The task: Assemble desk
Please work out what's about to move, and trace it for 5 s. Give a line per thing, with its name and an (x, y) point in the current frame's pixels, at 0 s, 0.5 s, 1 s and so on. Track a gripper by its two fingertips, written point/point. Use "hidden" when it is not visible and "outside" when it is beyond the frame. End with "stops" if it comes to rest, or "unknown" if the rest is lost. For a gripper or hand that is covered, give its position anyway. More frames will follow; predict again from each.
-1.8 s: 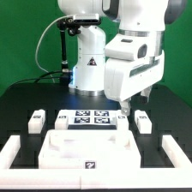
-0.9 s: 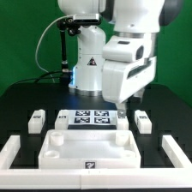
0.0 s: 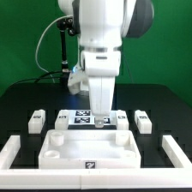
white square tabletop: (90, 150) (90, 150) (89, 150) (92, 150) (100, 153) (116, 156) (128, 157) stops
gripper: (98, 126)/(97, 114) (88, 142)/(88, 131) (87, 139)/(87, 134) (87, 137)/(87, 136) (95, 140)/(95, 139) (118, 144)/(117, 143) (119, 146)/(118, 141) (119, 150)/(116, 138) (119, 151)/(116, 138) (126, 137)/(129, 126) (136, 131)/(150, 122)

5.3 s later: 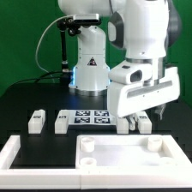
white table leg: (143, 121) (143, 121) (143, 121) (143, 121) (143, 121) (143, 121) (144, 121) (146, 117) (150, 102) (153, 98) (157, 93)
gripper: (135, 130)/(153, 122) (143, 123)/(167, 119) (144, 120)/(169, 117) (141, 119)/(166, 117) (138, 123)/(162, 121) (137, 125)/(159, 124) (143, 125)/(153, 124) (143, 124)/(153, 123) (147, 105)/(158, 104) (151, 92)/(162, 90) (153, 84)/(165, 82)

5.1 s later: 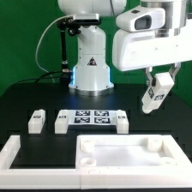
white table leg: (158, 92) (167, 100) (169, 114) (174, 129) (174, 134) (172, 137) (170, 138) stops
gripper: (154, 85)/(166, 83) (164, 87)/(178, 85) (158, 94)/(171, 93) (167, 111)/(180, 109) (168, 118)/(181, 116) (165, 123)/(178, 121) (159, 124)/(182, 120) (156, 124)/(185, 120) (154, 121)/(183, 116) (156, 125)/(185, 117) (163, 126)/(186, 119)

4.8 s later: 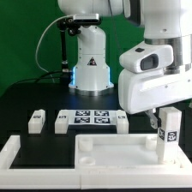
gripper: (160, 126)/(188, 118) (164, 124)/(179, 121) (161, 124)/(178, 124) (162, 124)/(174, 126) (159, 125)/(188, 126) (157, 126)/(190, 123) (157, 129)/(189, 123) (163, 127)/(179, 126) (162, 127)/(176, 128) (160, 126)/(174, 130) (157, 124)/(190, 125)

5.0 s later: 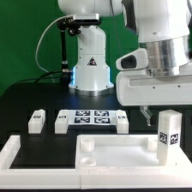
gripper: (157, 124)/(190, 125) (154, 129)/(185, 123) (160, 129)/(180, 125) (162, 127)/(177, 127) (163, 125)/(174, 129) (160, 123)/(181, 128) (152, 125)/(187, 125) (161, 127)/(187, 124) (165, 126)/(180, 126) (167, 125)/(180, 128) (169, 125)/(177, 129)

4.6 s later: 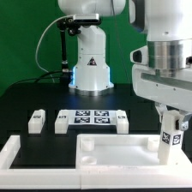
white square tabletop: (128, 157) (127, 155) (126, 153) (118, 153) stops
white table leg: (172, 139) (171, 140) (169, 140) (157, 139) stops
gripper: (168, 124)/(180, 128) (170, 125)/(177, 129) (173, 126)/(172, 132) (174, 125)/(169, 135) (181, 98)/(180, 105) (182, 99)/(181, 107) (184, 95)/outside (177, 100)/outside (139, 113)/(164, 114) (132, 116)/(159, 114) (111, 120)/(137, 117)

